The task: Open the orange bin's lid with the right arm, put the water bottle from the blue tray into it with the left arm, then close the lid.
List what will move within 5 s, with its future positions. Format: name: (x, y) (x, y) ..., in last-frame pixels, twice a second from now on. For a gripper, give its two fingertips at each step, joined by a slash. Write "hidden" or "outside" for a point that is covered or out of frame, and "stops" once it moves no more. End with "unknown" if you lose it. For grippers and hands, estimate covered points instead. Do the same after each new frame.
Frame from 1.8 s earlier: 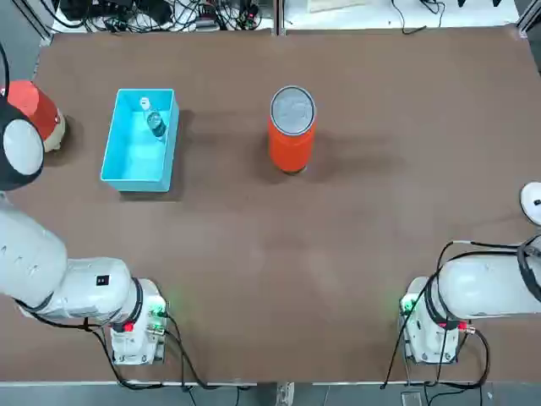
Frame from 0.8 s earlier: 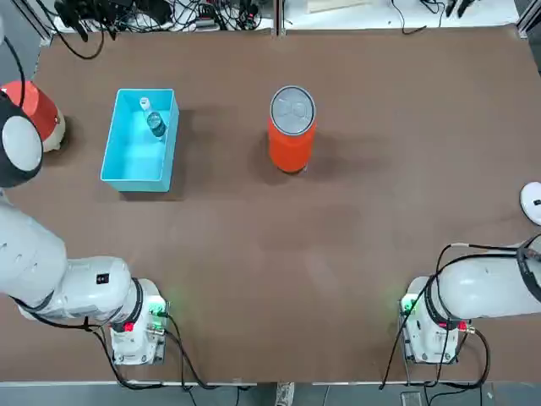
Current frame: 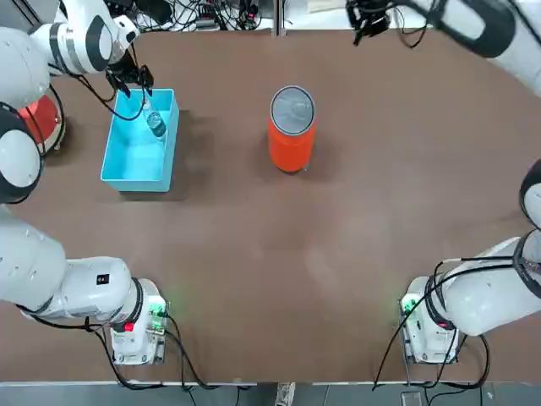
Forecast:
clear water bottle: (154, 120) (154, 120) (153, 118) (143, 98) (134, 80) (139, 72) (143, 63) (172, 66) (211, 69) (246, 74) (266, 86)
left gripper: (129, 96)/(151, 96) (134, 107)/(152, 107) (140, 108)/(150, 107) (129, 87)/(139, 85) (118, 63)/(130, 61) (122, 53)/(134, 50) (126, 43)/(138, 39) (156, 45)/(169, 41) (195, 50)/(209, 43) (231, 58)/(244, 49) (253, 71)/(265, 63)
right gripper: (354, 45)/(358, 46) (314, 74)/(316, 74) (292, 96)/(295, 97) (284, 105)/(287, 106) (283, 109)/(287, 110) (282, 106)/(285, 107) (281, 104)/(284, 105) (289, 87)/(292, 88) (308, 65)/(312, 66) (332, 48)/(335, 48) (343, 43)/(346, 43)

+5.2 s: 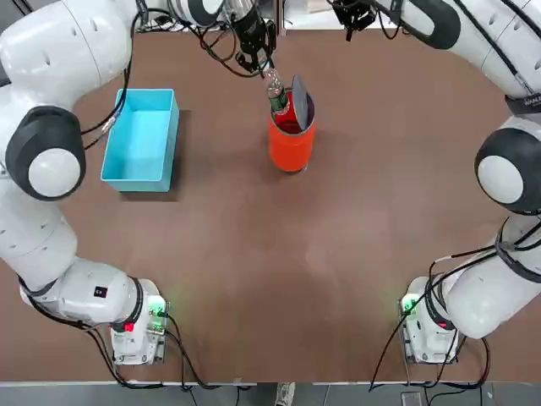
left gripper: (262, 76)/(274, 69) (254, 81)/(277, 60) (196, 42)/(225, 31) (112, 25)/(140, 21) (90, 22)/(118, 20) (96, 21)/(124, 19) stops
right gripper: (347, 41)/(350, 41) (347, 41)/(350, 41) (334, 53)/(336, 53) (314, 70)/(317, 70) (300, 88)/(303, 88) (291, 100)/(295, 100) (285, 106)/(289, 107) (284, 108)/(288, 109) (283, 110)/(287, 111) (287, 103)/(290, 104) (337, 66)/(339, 66)

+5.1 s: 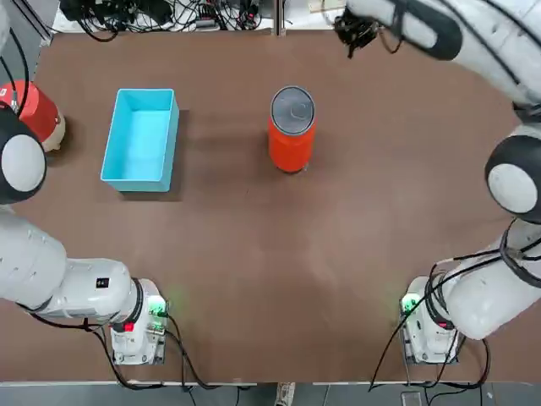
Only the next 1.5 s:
right gripper: (349, 58)/(352, 58) (408, 35)/(413, 35) (447, 19)/(464, 19) (446, 14)/(477, 14)

